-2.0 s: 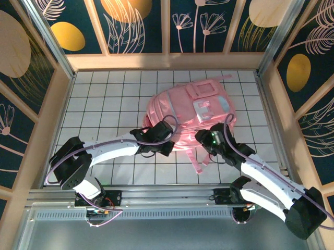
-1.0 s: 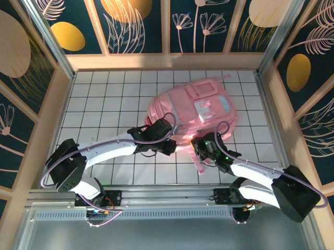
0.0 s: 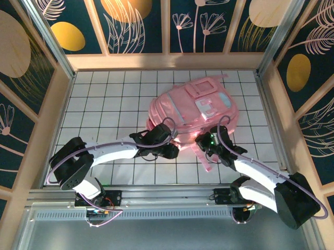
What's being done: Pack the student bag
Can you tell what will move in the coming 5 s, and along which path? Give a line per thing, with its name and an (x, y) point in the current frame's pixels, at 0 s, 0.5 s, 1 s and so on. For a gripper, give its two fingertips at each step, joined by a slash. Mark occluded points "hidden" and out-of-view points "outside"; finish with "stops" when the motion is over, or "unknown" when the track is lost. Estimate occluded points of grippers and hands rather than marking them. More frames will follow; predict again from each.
pink backpack: (193, 113) (192, 112) (192, 112) (192, 112) (193, 112) (194, 112) (185, 109) (170, 108) stops
robot's left gripper: (173, 152)/(177, 153) (164, 147)/(175, 149) (169, 145)/(178, 146) (173, 143)/(176, 143) (174, 142)/(174, 142) (168, 145)/(169, 145) (167, 146)/(168, 146) (173, 148)/(174, 148) stops
robot's right gripper: (196, 139)/(196, 140) (195, 137)/(195, 138) (194, 137)/(194, 137) (193, 137)/(194, 137) (195, 135)/(195, 135) (199, 135)/(199, 135) (196, 128)/(196, 128) (191, 115)/(199, 119) (183, 129)/(189, 135) (181, 131)/(185, 136) (180, 133)/(180, 133)

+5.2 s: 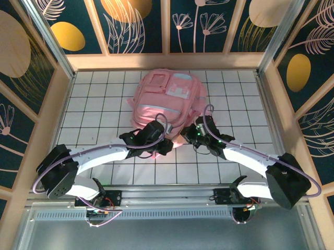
pink backpack: (168, 108) (169, 108) (169, 109) (169, 109) (170, 110) (171, 110) (172, 110) (173, 110) (175, 111) stops
robot's left gripper: (171, 146)/(172, 146) (167, 147)/(168, 147) (167, 147)/(168, 148) (171, 147)/(172, 148) (170, 146)/(171, 146) (168, 146)/(168, 146) (165, 146)/(166, 146) (168, 148)/(169, 148) (179, 148)/(180, 148) (181, 150)/(181, 150) (180, 147)/(180, 147)
robot's right gripper: (182, 133)/(182, 133) (190, 128)/(190, 128) (185, 127)/(189, 132) (177, 131)/(181, 135) (181, 130)/(181, 130) (186, 129)/(186, 129) (192, 128)/(192, 128) (195, 124)/(198, 128) (189, 135)/(193, 142) (188, 138)/(191, 143) (191, 137)/(191, 137)

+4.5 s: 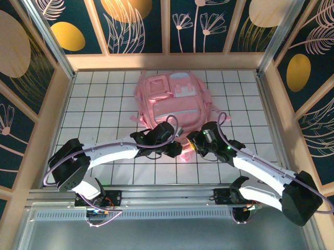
robot's left gripper: (181, 150)/(181, 150) (180, 147)/(180, 147) (175, 146)/(175, 146) (171, 146)/(171, 146) (170, 147)/(170, 147) (185, 149)/(185, 149) (191, 148)/(192, 148) (192, 149)/(193, 149) (189, 147)/(190, 147) (179, 144)/(180, 145) (177, 147)/(177, 147)
robot's right gripper: (188, 138)/(191, 143) (191, 137)/(191, 137) (196, 134)/(196, 134) (200, 132)/(200, 132) (199, 127)/(204, 133) (207, 117)/(216, 124) (206, 133)/(210, 141) (202, 134)/(203, 137) (203, 134)/(203, 135) stops

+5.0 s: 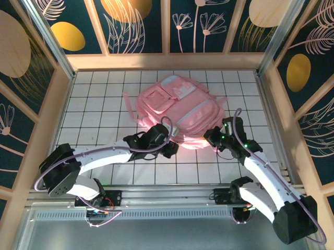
pink backpack: (181, 111) (182, 114) (184, 116) (184, 116) (184, 115) (184, 114) (184, 114) (184, 114) (181, 115) (173, 122) (169, 127)
robot's left gripper: (177, 147)/(177, 148) (180, 152)/(180, 153) (190, 149)/(191, 149) (192, 149)/(192, 149) (191, 149)/(192, 149) (186, 149)/(187, 149) (177, 147)/(177, 147) (171, 146)/(171, 146) (164, 145)/(165, 145) (149, 150)/(150, 150) (137, 151)/(142, 150)
robot's right gripper: (205, 135)/(205, 135) (213, 138)/(213, 139) (213, 131)/(217, 138) (203, 138)/(207, 146) (200, 139)/(201, 142) (199, 139)/(200, 140) (200, 139)/(200, 139) (201, 139)/(201, 139) (198, 132)/(207, 142) (208, 130)/(218, 138) (215, 129)/(221, 133)

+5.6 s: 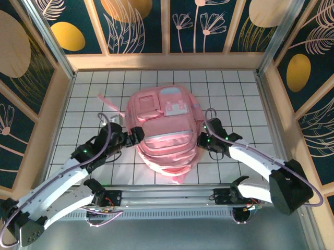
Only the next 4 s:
robot's left gripper: (124, 136)/(141, 131) (117, 124)/(136, 121) (108, 127)/(127, 122) (91, 117)/(110, 109) (81, 132)/(99, 125) (86, 120)/(105, 115) (89, 114)/(108, 111) stops
robot's right gripper: (200, 141)/(203, 143) (194, 147)/(197, 149) (192, 137)/(206, 141) (200, 106)/(221, 105) (228, 112)/(248, 114) (229, 121)/(247, 124) (226, 110)/(243, 112) stops

